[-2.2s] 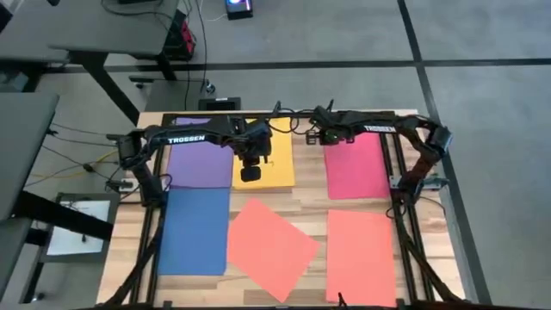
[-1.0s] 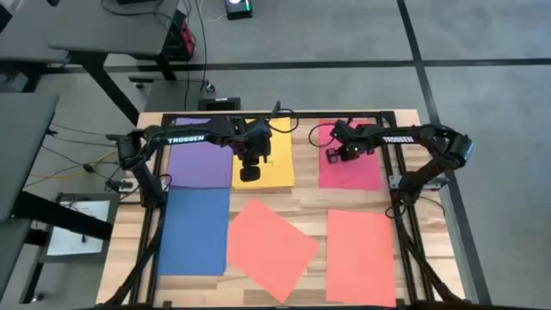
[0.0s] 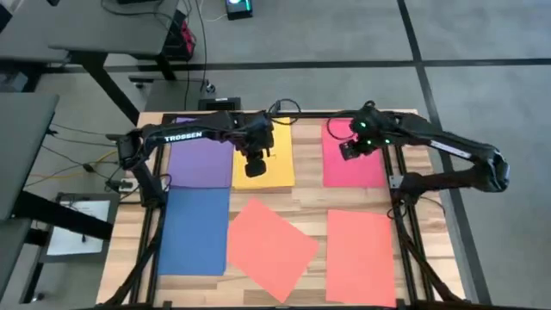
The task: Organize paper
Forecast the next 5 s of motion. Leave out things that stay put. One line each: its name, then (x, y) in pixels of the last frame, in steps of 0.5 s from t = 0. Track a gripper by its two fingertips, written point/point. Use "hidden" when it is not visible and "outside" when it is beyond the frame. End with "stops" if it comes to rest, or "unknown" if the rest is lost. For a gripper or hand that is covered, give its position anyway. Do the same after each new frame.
coral paper sheet: (269, 249) (269, 249) (269, 249) (269, 246) (269, 243) (268, 241) (268, 240) (273, 237) (291, 236) (316, 237) (342, 238)
left gripper: (269, 157)/(269, 149) (272, 189)/(272, 184) (263, 243)/(264, 239) (270, 249)/(272, 242) (278, 255)/(280, 245) (284, 260)/(285, 247) (281, 262)/(283, 249) (281, 263)/(282, 249) (276, 258)/(278, 244) (268, 251)/(271, 235) (260, 244)/(263, 226)
right gripper: (362, 150)/(366, 140) (344, 198)/(345, 195) (325, 244)/(324, 212) (316, 245)/(313, 223) (306, 246)/(302, 234) (297, 245)/(293, 241) (293, 233)/(290, 230) (284, 221)/(281, 219) (296, 221)/(294, 219) (325, 230)/(323, 227) (353, 239)/(351, 235)

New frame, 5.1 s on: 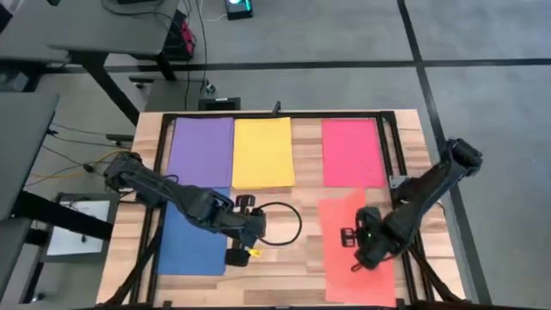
coral paper sheet: (347, 239) (342, 250) (351, 257) (360, 259) (360, 260) (363, 263) stops
left gripper: (258, 243)/(262, 224) (260, 243)/(263, 224) (263, 238)/(265, 219) (266, 234)/(268, 215) (267, 234)/(269, 215) (267, 234)/(269, 215) (269, 234)/(270, 216) (279, 239)/(280, 232) (285, 254)/(286, 249) (276, 257)/(277, 252) (267, 254)/(269, 248)
right gripper: (359, 240)/(357, 237) (354, 251)/(352, 247) (362, 258)/(361, 255) (370, 262)/(368, 258) (368, 265)/(369, 256) (366, 269)/(372, 251) (368, 265)/(376, 247) (370, 261)/(379, 241) (334, 266)/(335, 238) (313, 255)/(307, 232) (317, 257)/(314, 237)

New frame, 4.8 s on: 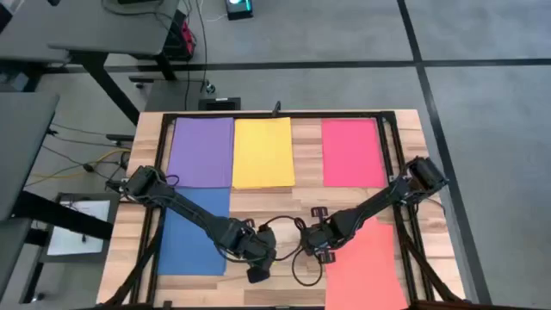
left gripper: (269, 257)/(270, 251) (265, 251)/(267, 244) (262, 246)/(265, 236) (259, 240)/(262, 228) (257, 240)/(260, 227) (255, 240)/(258, 226) (262, 245)/(265, 230) (281, 257)/(285, 242) (300, 270)/(304, 255) (314, 279)/(319, 264) (319, 282)/(325, 267)
right gripper: (317, 252)/(312, 231) (318, 265)/(317, 246) (319, 277)/(321, 261) (320, 289)/(326, 276) (324, 289)/(329, 277) (327, 289)/(331, 278) (334, 288)/(337, 279) (347, 288)/(348, 280) (361, 287)/(360, 282) (364, 285)/(362, 280) (351, 277)/(350, 273)

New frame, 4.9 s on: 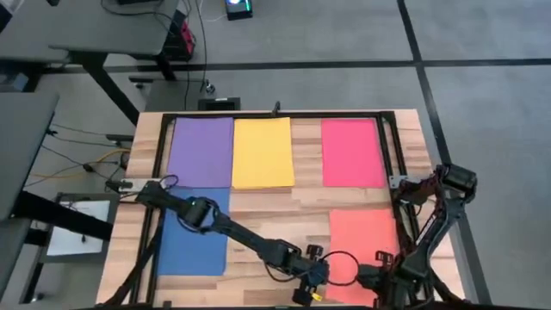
left gripper: (319, 282)/(325, 267) (319, 282)/(325, 267) (320, 282)/(326, 267) (320, 282)/(326, 268) (313, 278)/(319, 263) (299, 272)/(303, 255) (281, 265)/(286, 247) (264, 259)/(268, 239) (259, 257)/(263, 237) (258, 255)/(261, 235) (245, 234)/(245, 218)
right gripper: (356, 281)/(355, 276) (341, 270)/(340, 268) (330, 267)/(330, 265) (326, 267)/(325, 265) (332, 270)/(331, 268) (330, 261)/(328, 256) (324, 247)/(321, 237) (318, 233)/(315, 219) (317, 225)/(313, 210) (318, 222)/(314, 207) (322, 238)/(317, 221)

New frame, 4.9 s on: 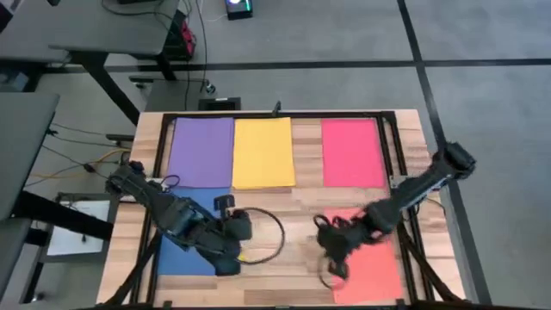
left gripper: (245, 241)/(245, 224) (244, 179)/(244, 176) (233, 171)/(233, 169) (235, 176)/(235, 173) (237, 177)/(237, 175) (239, 180)/(239, 177) (241, 183)/(241, 181) (241, 184)/(241, 181) (236, 180)/(236, 177) (233, 180)/(233, 177) (231, 183)/(231, 180)
right gripper: (324, 245)/(319, 226) (305, 189)/(304, 186) (341, 169)/(341, 166) (341, 178)/(341, 176) (340, 185)/(340, 183) (339, 188)/(339, 185) (339, 189)/(339, 187) (338, 188)/(338, 186) (338, 183)/(338, 181) stops

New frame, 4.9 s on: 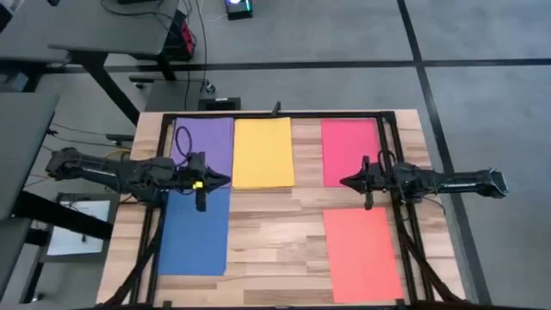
left gripper: (231, 180)/(231, 177) (230, 193)/(230, 191) (222, 196)/(222, 193) (219, 193)/(219, 191) (218, 189)/(218, 187) (216, 185)/(216, 182) stops

